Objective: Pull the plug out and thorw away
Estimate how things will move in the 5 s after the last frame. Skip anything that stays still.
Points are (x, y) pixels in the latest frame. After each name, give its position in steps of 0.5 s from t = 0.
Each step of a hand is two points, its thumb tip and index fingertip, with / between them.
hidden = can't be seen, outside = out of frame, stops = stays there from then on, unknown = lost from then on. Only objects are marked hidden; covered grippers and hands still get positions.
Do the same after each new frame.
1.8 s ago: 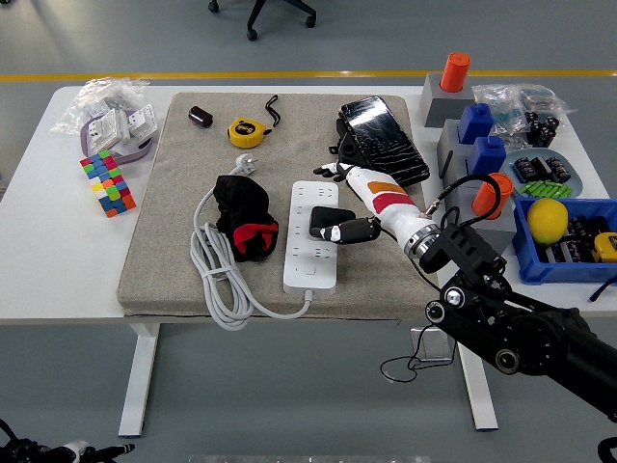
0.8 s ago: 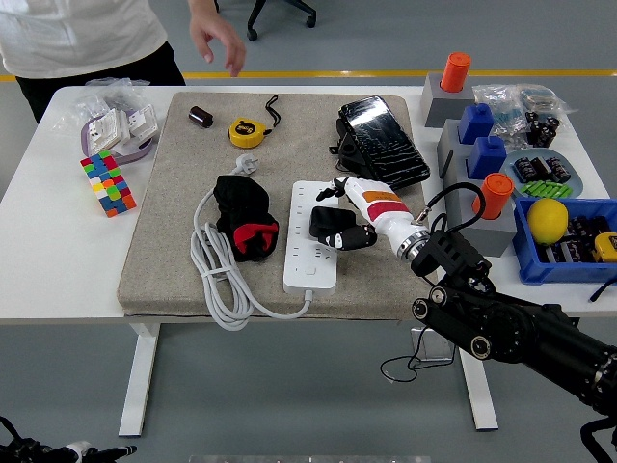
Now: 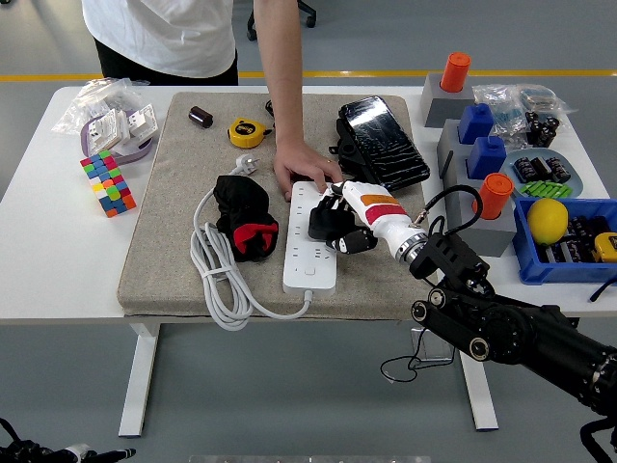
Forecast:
black power adapter plug: (332, 223) (325, 221) (329, 202) (354, 205) (366, 216) (373, 226) (378, 230) stops
right robot hand: (328, 243)/(321, 204) (323, 239)/(314, 204) (325, 220)/(318, 185) (349, 221)/(344, 187) (354, 225)/(349, 188) (350, 227)/(347, 183) (330, 235)/(330, 184) (310, 283)/(295, 261) (313, 308)/(293, 285) (323, 309)/(294, 262) (334, 312)/(306, 269)

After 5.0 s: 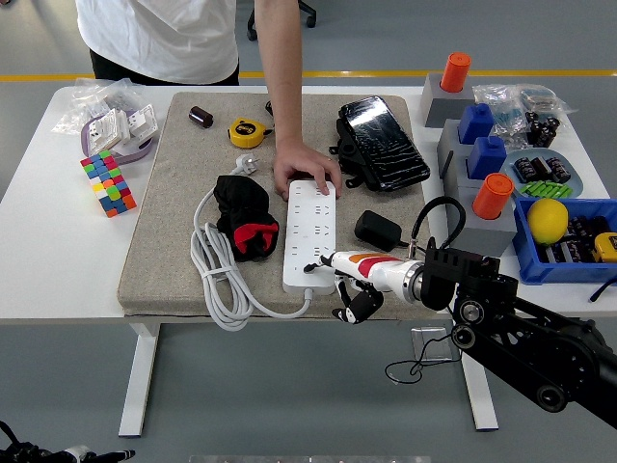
right robot hand: (334, 312)/(306, 269) (338, 311)/(309, 267) (321, 288)/(293, 243) (322, 248)/(298, 200) (321, 248)/(312, 189) (320, 250)/(320, 185) (320, 253)/(320, 191) (325, 247)/(326, 186) (334, 233)/(338, 173) (339, 223)/(344, 164) (341, 215)/(347, 157)
human hand: (285, 198)/(326, 193) (287, 198)/(327, 192) (287, 197)/(328, 192) (237, 70)/(255, 73) outside outside outside outside outside outside outside

